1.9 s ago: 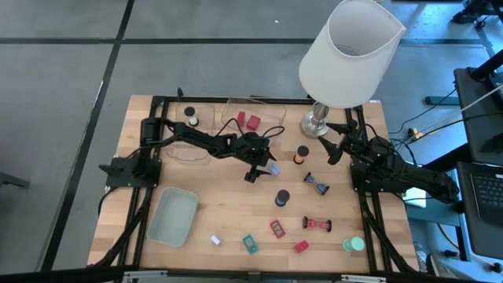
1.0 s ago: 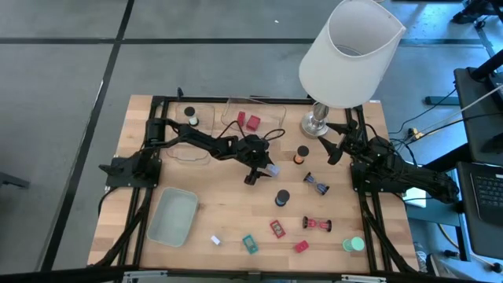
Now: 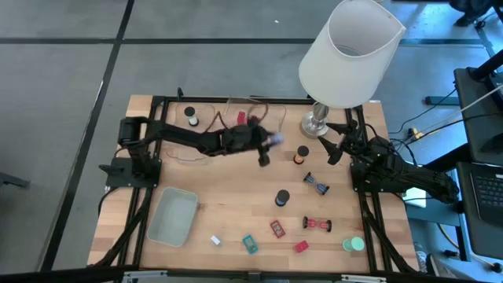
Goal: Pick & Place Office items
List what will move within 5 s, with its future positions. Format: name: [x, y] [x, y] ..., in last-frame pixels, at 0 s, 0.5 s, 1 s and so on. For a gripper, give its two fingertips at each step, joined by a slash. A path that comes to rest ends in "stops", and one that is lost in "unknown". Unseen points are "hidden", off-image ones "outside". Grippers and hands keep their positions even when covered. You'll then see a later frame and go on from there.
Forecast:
lavender sharpener: [274, 140] [260, 111] [252, 110] [247, 108] [245, 109] [244, 110] [243, 111] stops
robot's left gripper: [277, 135]/[279, 141] [259, 107]/[263, 110] [251, 110]/[255, 113] [245, 104]/[250, 107] [245, 104]/[249, 108] [244, 104]/[250, 108] [262, 126]/[266, 133] [249, 186]/[246, 195] [247, 196]/[243, 205] [235, 208]/[231, 218] [219, 230]/[212, 243]

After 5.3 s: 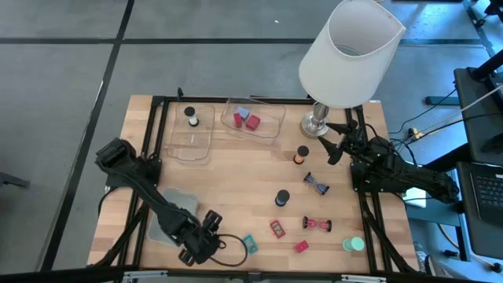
robot's left gripper: [216, 234]/[208, 247] [218, 233]/[212, 243] [220, 233]/[218, 236] [194, 199]/[195, 203] [178, 207]/[178, 210] [179, 208]/[179, 212] [179, 209]/[180, 217] [175, 212]/[175, 222] [182, 214]/[181, 224] [225, 227]/[221, 238] [248, 233]/[244, 243]

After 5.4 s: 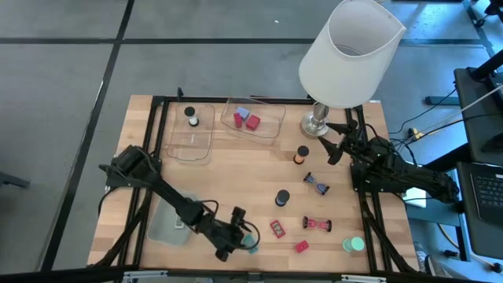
teal eraser: [250, 244] [249, 242] [247, 239] [246, 237] [217, 219] [189, 202] hidden hidden hidden hidden hidden
robot's left gripper: [251, 232]/[246, 245] [253, 233]/[245, 247] [253, 232]/[246, 245] [252, 231]/[250, 237] [245, 228]/[244, 232] [188, 218]/[188, 222] [176, 210]/[176, 213] [178, 213]/[178, 216] [177, 214]/[177, 219] [171, 217]/[170, 225] [171, 216]/[171, 224]

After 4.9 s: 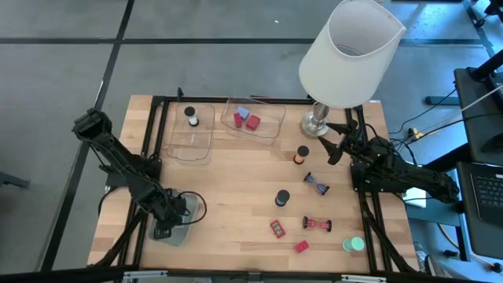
robot's left gripper: [170, 217]/[170, 225] [177, 213]/[177, 221] [178, 211]/[178, 222] [186, 200]/[187, 216] [228, 208]/[225, 226] [230, 210]/[228, 226] [216, 195]/[217, 210] [208, 181]/[210, 196] [205, 170]/[208, 185] [205, 169]/[208, 183] [204, 163]/[208, 178]
robot's right gripper: [318, 136]/[326, 124] [318, 136]/[326, 124] [318, 136]/[326, 124] [318, 136]/[326, 124] [318, 136]/[326, 124] [318, 136]/[326, 124] [320, 132]/[329, 121] [320, 133]/[327, 123] [321, 131]/[325, 125] [319, 137]/[322, 129] [316, 146]/[318, 134]

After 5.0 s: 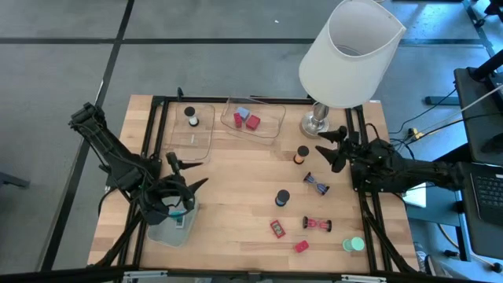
robot's left gripper: [204, 163]/[208, 178] [207, 154]/[213, 167] [209, 147]/[215, 160] [209, 148]/[215, 161] [209, 150]/[214, 163] [209, 150]/[214, 163] [209, 150]/[214, 163] [209, 150]/[214, 163] [209, 150]/[213, 163] [209, 153]/[213, 166] [209, 155]/[213, 168]
robot's right gripper: [316, 146]/[318, 134] [315, 149]/[316, 134] [301, 145]/[308, 133] [293, 149]/[303, 136] [292, 149]/[306, 140] [291, 154]/[303, 146] [294, 155]/[302, 150] [291, 150]/[298, 145] [262, 146]/[268, 139] [227, 157]/[232, 148] [224, 157]/[229, 148]

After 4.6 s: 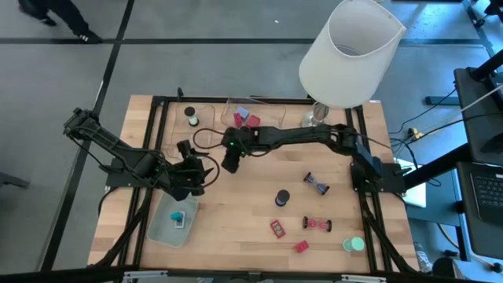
robot's right gripper: [225, 157]/[230, 148] [224, 157]/[229, 147] [226, 153]/[233, 139] [264, 163]/[271, 149] [272, 199]/[280, 183] [272, 194]/[287, 179] [274, 199]/[287, 184] [278, 198]/[290, 183] [282, 200]/[294, 185] [285, 198]/[292, 189] [261, 183]/[268, 175]

